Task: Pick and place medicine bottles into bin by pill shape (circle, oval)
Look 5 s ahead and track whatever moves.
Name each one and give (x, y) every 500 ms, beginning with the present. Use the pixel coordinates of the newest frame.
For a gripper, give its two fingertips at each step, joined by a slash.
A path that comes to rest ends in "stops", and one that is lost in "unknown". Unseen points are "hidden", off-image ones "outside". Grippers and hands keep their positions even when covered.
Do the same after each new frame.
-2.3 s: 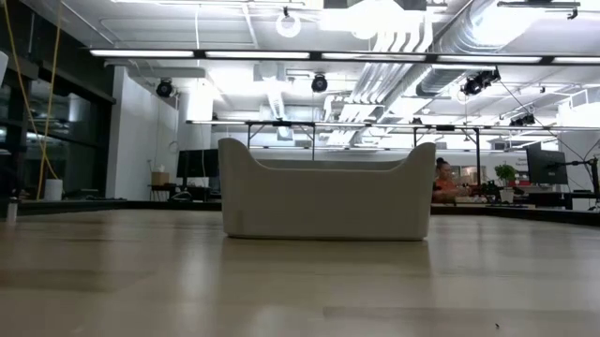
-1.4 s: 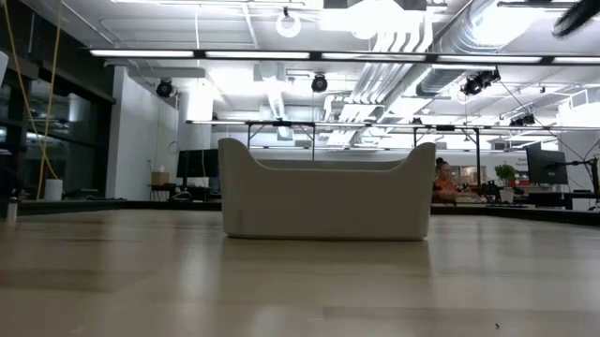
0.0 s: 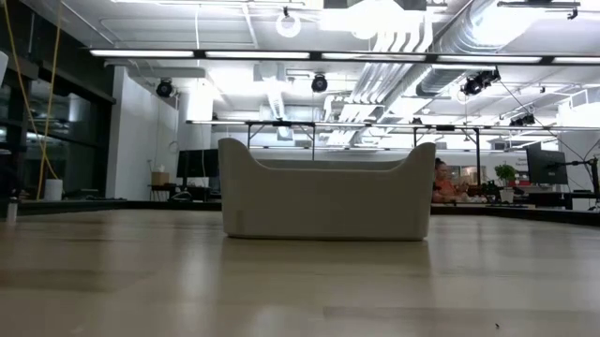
amber medicine bottle: hidden hidden hidden hidden hidden hidden (316, 0) (305, 59) (296, 140) (297, 158) hidden
robot's right gripper: outside outside outside outside outside outside outside (289, 25)/(300, 40) (277, 131)/(291, 137) (278, 141)/(291, 146) (275, 136)/(294, 143)

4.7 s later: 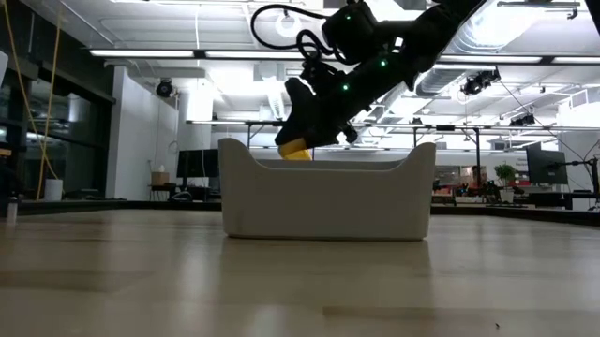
robot's left gripper: outside outside outside outside (184, 21)/(183, 11) (156, 56)/(156, 56) (157, 79)/(157, 79) stops
robot's right gripper: (277, 141)/(292, 147) (276, 129)/(294, 134) (336, 74)/(348, 88) (363, 10)/(369, 36) (364, 12)/(366, 23) (365, 11)/(365, 11) outside (440, 31)/(440, 31) (484, 25)/(484, 25) (478, 76)/(478, 76) (475, 79)/(475, 79)

